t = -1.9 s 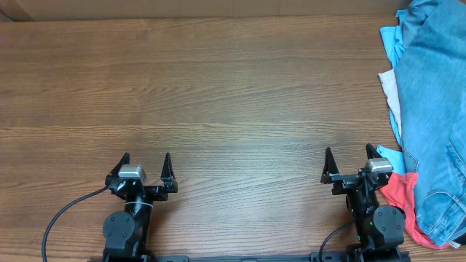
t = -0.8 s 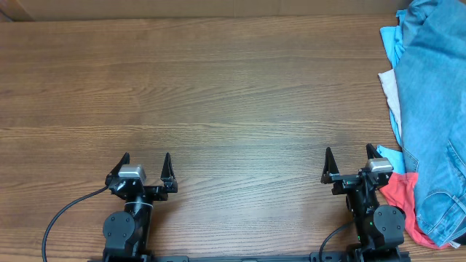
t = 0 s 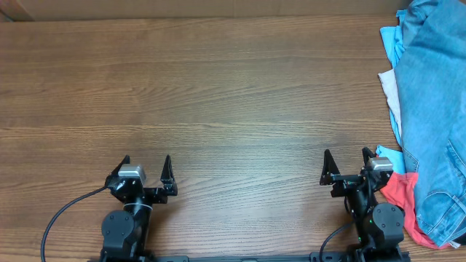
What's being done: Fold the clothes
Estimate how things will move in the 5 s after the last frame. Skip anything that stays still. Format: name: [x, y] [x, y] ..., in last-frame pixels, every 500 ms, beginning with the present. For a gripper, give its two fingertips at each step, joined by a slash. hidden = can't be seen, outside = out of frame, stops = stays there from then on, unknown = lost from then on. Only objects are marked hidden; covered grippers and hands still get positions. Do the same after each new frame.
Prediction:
blue denim jeans: [437, 120] [437, 120] [437, 120] [437, 120] [437, 120] [437, 119] [437, 116] [436, 110] [427, 106] [382, 107] [337, 108]
robot's left gripper: [129, 157]/[167, 156] [116, 148]/[158, 146] [120, 137]/[163, 135] [121, 137]/[164, 135] [121, 137]/[164, 136] [122, 138]/[164, 136] [125, 137]/[166, 135] stops
robot's right gripper: [327, 151]/[363, 149] [350, 149]/[389, 157] [351, 134]/[392, 146] [410, 159]/[438, 191] [412, 169]/[434, 201] [410, 177]/[419, 191] [418, 166]/[426, 178] [418, 174]/[419, 174] [434, 140]/[434, 140] [337, 104]/[338, 104] [259, 95]/[275, 95]

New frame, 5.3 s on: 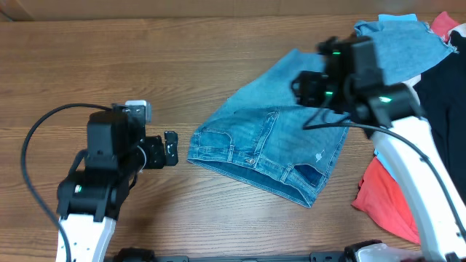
blue denim jeans: [309, 109] [309, 109] [309, 109] [283, 103] [249, 96] [226, 91] [218, 92] [188, 110] [175, 116] stops
robot's left gripper: [137, 138]/[176, 137] [166, 156]/[199, 153] [191, 158]/[201, 156] [153, 131]/[153, 131] [73, 114]/[105, 91] [134, 163]/[164, 145] [155, 163]/[156, 162] [71, 174]/[88, 153] [88, 169]/[113, 141] [98, 162]/[127, 138] [101, 167]/[129, 143]
robot's right gripper: [296, 86]/[314, 88] [348, 91]/[369, 99] [351, 93]/[372, 101] [355, 96]/[376, 104] [355, 96]/[377, 105] [354, 98]/[378, 106] [355, 98]/[378, 106] [348, 102]/[377, 112] [321, 130]/[345, 139] [304, 144]/[320, 149] [315, 133]/[315, 133]

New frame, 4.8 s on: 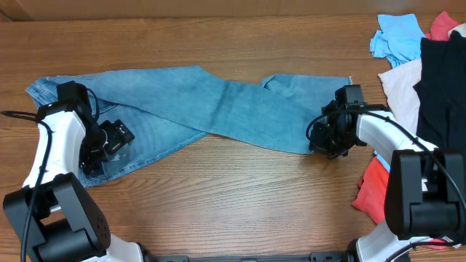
blue denim jeans: [175, 116] [176, 111] [176, 109] [176, 109] [176, 109] [179, 110] [196, 111] [213, 117] [210, 119] [207, 121] [190, 120]
robot's left gripper: [101, 167]/[129, 144] [100, 165]/[128, 141] [100, 165]/[128, 142] [101, 168]/[129, 145] [101, 169]/[129, 146] [101, 168]/[129, 145] [101, 170]/[130, 147] [109, 173]/[136, 151] [104, 180]/[131, 160] [117, 173]/[118, 172] [80, 155]/[81, 154]
robot's right gripper: [311, 149]/[312, 149] [333, 48]/[337, 49] [355, 67]/[367, 76] [350, 82]/[367, 93] [345, 79]/[361, 88] [349, 85]/[349, 86] [376, 81]/[376, 81] [405, 87]/[405, 87] [405, 86]/[405, 86] [405, 86]/[405, 86] [386, 85]/[386, 85]

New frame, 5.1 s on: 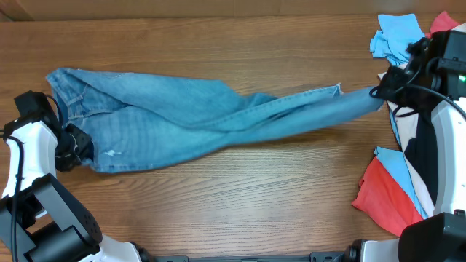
blue denim jeans: [186, 119] [192, 127] [195, 130] [195, 130] [196, 127] [206, 110] stops
robot's right gripper: [380, 90]/[380, 90] [399, 133]/[405, 136] [356, 110]/[366, 114] [330, 119]/[341, 124] [330, 117]/[330, 117] outside/[393, 4] [375, 63]/[390, 70] [367, 124]/[384, 132] [358, 150]/[373, 159] [363, 155]/[363, 155] [362, 141]/[378, 151]

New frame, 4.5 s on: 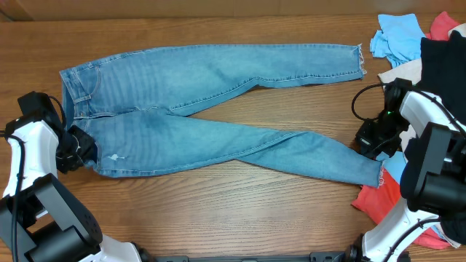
blue denim jeans: [207, 109] [207, 109] [207, 109] [207, 108] [208, 105] [204, 104] [203, 109] [195, 116] stops
robot's left gripper: [84, 161]/[88, 156] [84, 162]/[89, 156] [84, 162]/[89, 156] [84, 162]/[89, 156] [86, 160]/[91, 155] [86, 160]/[91, 154] [84, 164]/[89, 158] [62, 171]/[72, 156] [70, 177]/[86, 156] [66, 195]/[83, 170] [73, 204]/[88, 181]
robot's right gripper: [363, 155]/[363, 155] [362, 141]/[378, 151] [359, 155]/[374, 166] [365, 161]/[365, 161] [388, 89]/[388, 90] [405, 113]/[406, 114] [402, 124]/[405, 126] [398, 123]/[404, 126] [386, 129]/[401, 137] [380, 136]/[398, 146] [372, 148]/[390, 158]

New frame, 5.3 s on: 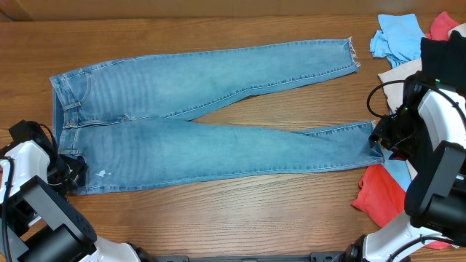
blue denim jeans: [195, 116] [194, 118] [194, 118] [193, 119] [192, 119] [192, 119] [196, 116] [211, 129] [206, 127] [196, 123] [190, 120]
robot's left gripper: [68, 201]/[80, 180] [79, 195]/[80, 193] [79, 195]/[79, 194] [67, 187]/[67, 187] [67, 187]/[67, 187] [67, 187]/[67, 187] [55, 172]/[55, 172] [49, 182]/[49, 182] [43, 178]/[43, 178] [47, 150]/[47, 150] [50, 131]/[50, 131]
robot's right gripper: [372, 148]/[390, 158] [372, 148]/[390, 158] [371, 154]/[390, 164] [360, 157]/[377, 168] [358, 172]/[360, 173] [362, 162]/[362, 162] [386, 126]/[386, 126] [410, 132]/[410, 132] [401, 107]/[401, 107] [365, 57]/[366, 57] [354, 50]/[354, 50]

